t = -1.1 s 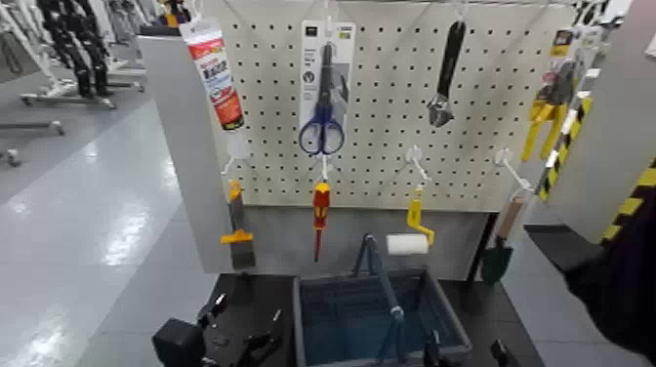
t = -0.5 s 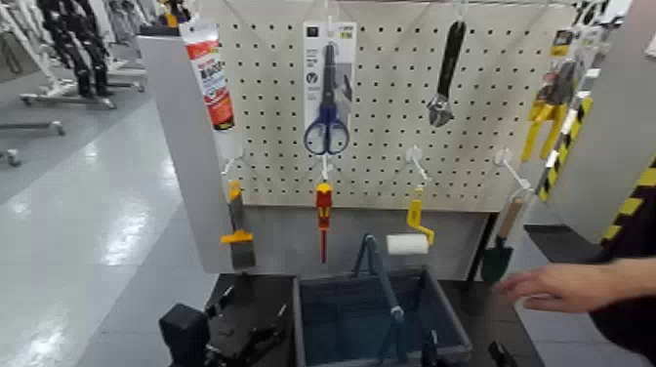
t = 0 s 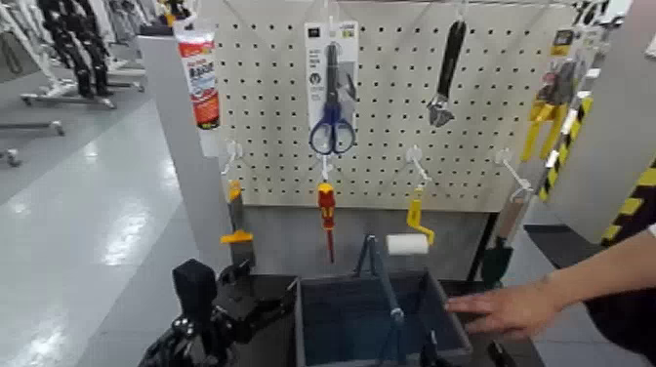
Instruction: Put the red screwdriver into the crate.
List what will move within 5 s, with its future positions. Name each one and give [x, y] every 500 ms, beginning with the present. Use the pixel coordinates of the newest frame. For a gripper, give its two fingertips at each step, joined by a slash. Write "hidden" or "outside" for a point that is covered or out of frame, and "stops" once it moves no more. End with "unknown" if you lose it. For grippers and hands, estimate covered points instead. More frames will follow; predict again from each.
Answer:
red screwdriver: [327, 216] [326, 216] [325, 216] [325, 216] [325, 216] [327, 218] [328, 218] [328, 217] [329, 222] [330, 235] [332, 260]
robot's left gripper: [249, 268]/[295, 289] [268, 234]/[308, 259] [286, 209]/[323, 237] [301, 201]/[334, 230] [314, 196]/[345, 224] [329, 200]/[346, 214] [334, 202]/[340, 207] [333, 200]/[339, 206] [336, 205]/[343, 210] [336, 216]/[342, 221] [338, 247]/[345, 251]

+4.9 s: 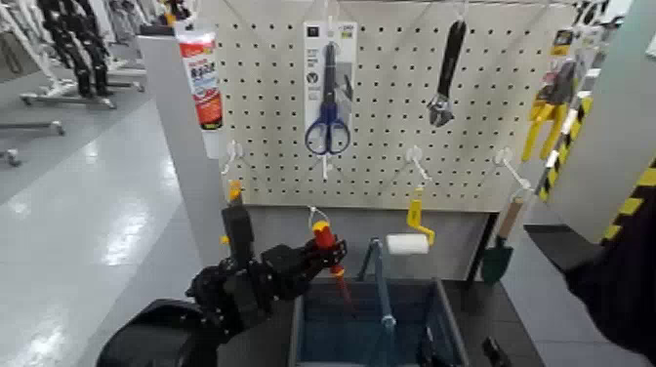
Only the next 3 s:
red screwdriver: [330, 254] [340, 281] [334, 304] [327, 327] [323, 339] stops
robot's left gripper: [336, 240]/[342, 244] [346, 268]/[352, 270] [346, 283]/[361, 286] [334, 262]/[356, 267] [314, 233]/[341, 244] [280, 237]/[313, 251] [240, 275]/[289, 291]

